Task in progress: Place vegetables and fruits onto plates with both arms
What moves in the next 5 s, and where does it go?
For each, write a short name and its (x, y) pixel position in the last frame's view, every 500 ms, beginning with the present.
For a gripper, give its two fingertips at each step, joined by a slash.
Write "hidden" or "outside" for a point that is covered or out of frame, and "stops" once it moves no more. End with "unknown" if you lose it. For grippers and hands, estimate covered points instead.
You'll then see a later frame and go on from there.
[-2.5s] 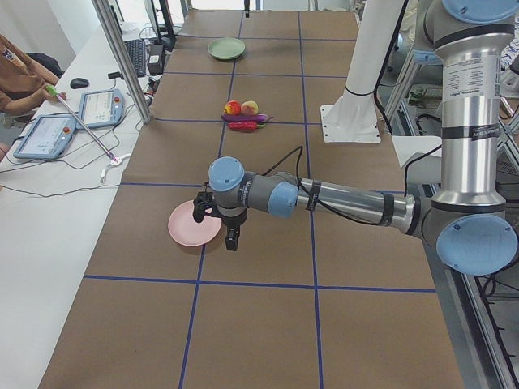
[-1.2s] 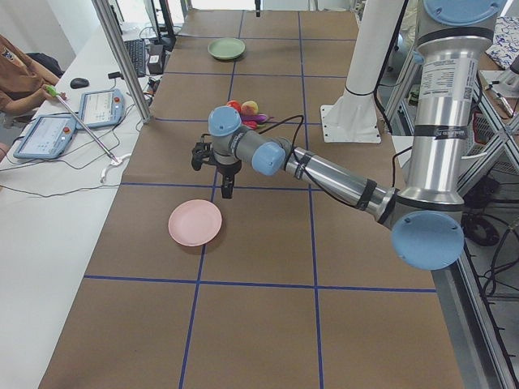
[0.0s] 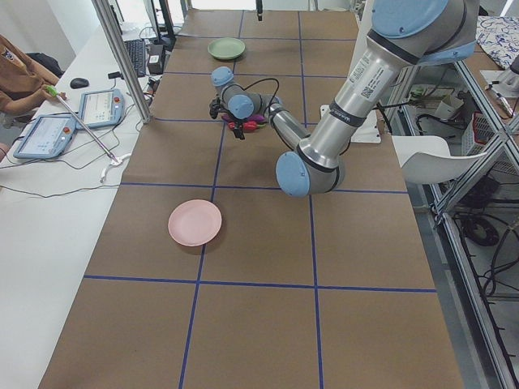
red chili pepper: (245, 126) (245, 126) (245, 126) (245, 126) (245, 126) (245, 126) (238, 125) (231, 124) (202, 172) (193, 208) (195, 228)
robot's left gripper: (243, 138)/(246, 123) (245, 134)/(247, 119) (244, 134)/(245, 120) (243, 133)/(244, 120) (243, 133)/(244, 121) (243, 131)/(244, 121) (243, 128)/(244, 123) (230, 128)/(230, 122) (203, 166)/(201, 160) (190, 218)/(189, 210) (191, 228)/(189, 208)
robot's right gripper: (260, 22)/(259, 18) (261, 22)/(259, 18) (261, 22)/(259, 18) (261, 22)/(259, 18) (261, 22)/(259, 18) (261, 22)/(259, 18) (261, 22)/(259, 18) (260, 22)/(259, 18) (260, 24)/(258, 21) (261, 32)/(259, 28) (258, 44)/(258, 41)

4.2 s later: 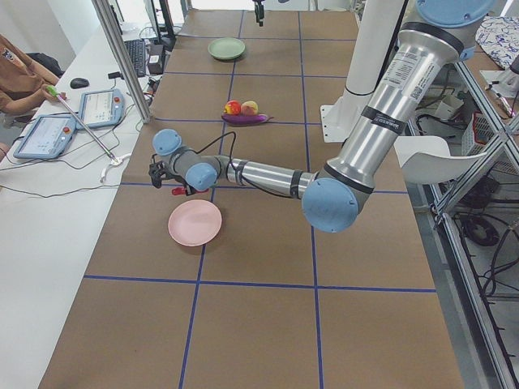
red chili pepper: (191, 190) (194, 219) (194, 228) stops
yellow-pink peach: (250, 108) (250, 108) (250, 108) (250, 108) (250, 108) (250, 108) (250, 108) (249, 107) (246, 103) (243, 99) (237, 85)
red-yellow pomegranate: (233, 108) (233, 108) (233, 108) (233, 108) (233, 108) (233, 108) (233, 108) (232, 107) (230, 106) (229, 105) (222, 106)
robot's left gripper: (194, 189)/(193, 183) (191, 226)/(190, 213) (190, 223)/(188, 202) (197, 195)/(193, 175) (211, 182)/(207, 163) (216, 180)/(212, 162) (218, 179)/(214, 161) (218, 179)/(214, 161) (219, 176)/(214, 158) (225, 155)/(220, 138) (239, 131)/(235, 117)
robot's right gripper: (261, 27)/(258, 23) (260, 36)/(258, 32) (259, 50)/(259, 46) (262, 74)/(264, 68) (260, 91)/(264, 85) (251, 102)/(257, 96) (248, 106)/(254, 100) (249, 111)/(255, 105) (250, 112)/(255, 107) (245, 103)/(250, 99) (236, 83)/(242, 80)

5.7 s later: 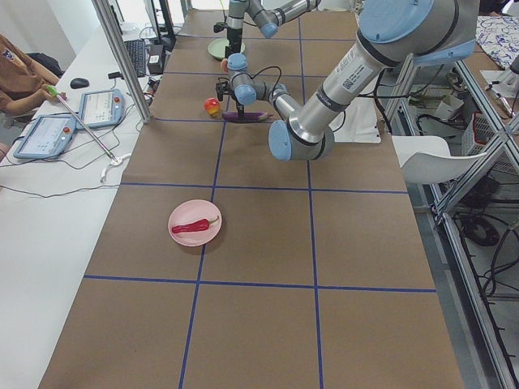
purple eggplant: (246, 117) (246, 115) (234, 122) (216, 132) (205, 160) (200, 186) (198, 205) (201, 208) stops
yellow-pink peach: (228, 65) (226, 60) (225, 53) (224, 45) (225, 44) (227, 45) (228, 45) (228, 45) hidden hidden hidden
robot's left gripper: (240, 119)/(239, 108) (243, 121)/(245, 112) (238, 116)/(238, 111) (216, 137)/(216, 132) (193, 173)/(190, 167) (194, 203)/(191, 198) (203, 208)/(199, 202) (204, 207)/(195, 193) (203, 201)/(194, 187) stops
robot's right gripper: (229, 65)/(234, 62) (228, 62)/(233, 58) (222, 55)/(226, 50) (224, 48)/(227, 42) (227, 45)/(230, 39) (225, 44)/(228, 37) (220, 44)/(224, 38) (216, 54)/(222, 49) (211, 75)/(218, 69) (207, 91)/(219, 88) (209, 99)/(222, 97)

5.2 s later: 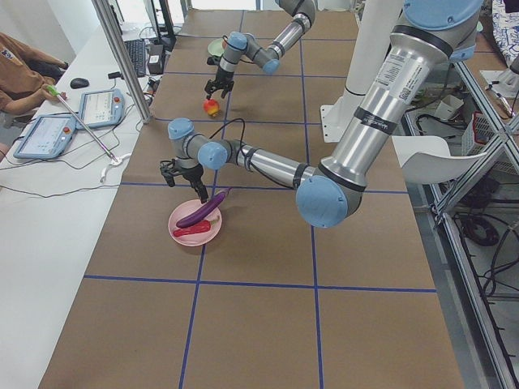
red-yellow pomegranate: (212, 106) (212, 106) (211, 106) (210, 104) (209, 102) (214, 81) (218, 60) (222, 46) (226, 49) (228, 50) (230, 50)
robot's left gripper: (204, 203)/(195, 188) (204, 203)/(195, 189) (204, 204)/(195, 189) (204, 204)/(195, 189) (204, 203)/(195, 189) (204, 201)/(195, 186) (204, 199)/(195, 185) (204, 197)/(195, 182) (205, 194)/(195, 180) (205, 193)/(195, 179) (209, 193)/(201, 177)
robot's right gripper: (209, 100)/(222, 99) (206, 103)/(219, 101) (205, 105)/(219, 102) (205, 106)/(217, 105) (204, 102)/(214, 100) (200, 73)/(209, 70) (209, 51)/(216, 47) (221, 46)/(229, 43) (225, 46)/(234, 42) (224, 46)/(234, 41) (224, 38)/(233, 33)

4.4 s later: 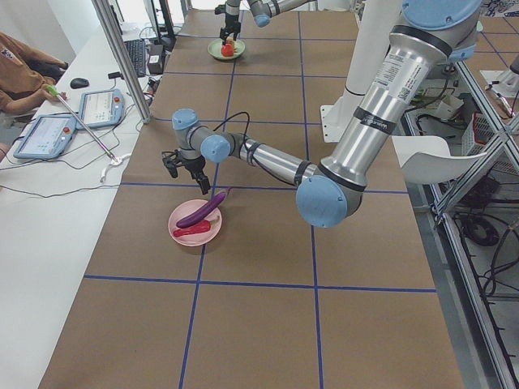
robot's left gripper: (205, 194)/(195, 179) (206, 191)/(197, 176) (215, 200)/(212, 182) (215, 223)/(217, 201) (230, 261)/(231, 235) (237, 274)/(238, 246) (239, 279)/(239, 251) (238, 277)/(237, 249) (236, 276)/(238, 248) stops
robot's right gripper: (225, 46)/(234, 42) (223, 41)/(233, 37) (226, 30)/(234, 24) (235, 19)/(239, 13) (244, 14)/(246, 8) (248, 14)/(249, 9) (251, 15)/(251, 9) stops

